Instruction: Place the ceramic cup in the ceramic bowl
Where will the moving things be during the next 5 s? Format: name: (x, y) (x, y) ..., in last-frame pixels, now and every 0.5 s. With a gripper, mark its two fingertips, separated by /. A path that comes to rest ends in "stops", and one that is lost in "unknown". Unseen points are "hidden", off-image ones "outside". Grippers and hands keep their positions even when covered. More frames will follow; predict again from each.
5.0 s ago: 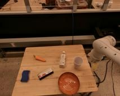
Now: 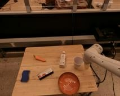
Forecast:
robot's right gripper: (86, 67)/(83, 55) (86, 67)/(82, 55) (85, 66)/(82, 57) (84, 64)/(82, 58) (84, 64)/(83, 58) (86, 66)/(83, 54) (86, 66)/(83, 54) (87, 68)/(81, 55) (88, 70)/(79, 59) (87, 69)/(77, 60) (87, 68)/(76, 59)

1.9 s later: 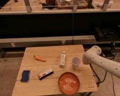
robot's right gripper: (84, 64)/(83, 58) (85, 66)/(83, 54) (86, 66)/(83, 54) (87, 67)/(81, 55) (88, 70)/(80, 58) (87, 69)/(77, 61) (87, 68)/(76, 60) (87, 66)/(76, 57) (86, 67)/(76, 58) (86, 67)/(76, 58) (85, 67)/(75, 59)

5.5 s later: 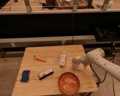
pale lavender cup: (76, 63) (76, 62) (76, 62) (75, 63) (74, 64) (73, 66) (73, 66) (73, 68) (73, 67) (75, 61) (79, 60)
robot's right gripper: (84, 67)/(75, 59) (80, 64)/(77, 62) (80, 64)/(78, 62) (80, 65)/(77, 63) (79, 67)/(76, 65) (78, 68)/(75, 66) (78, 69)/(75, 67) (78, 72)/(75, 70) (78, 70)/(75, 68) (81, 63)/(78, 61) (86, 64)/(83, 62)

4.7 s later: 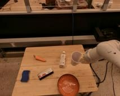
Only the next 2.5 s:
pale lavender cup: (76, 58) (78, 62) (77, 67) (75, 69) (74, 71) (74, 72)
robot's right gripper: (83, 62)/(79, 60) (88, 67)/(84, 65) (82, 69)/(78, 67) (82, 73)/(79, 72) (81, 75)/(78, 73) (81, 75)/(77, 74)

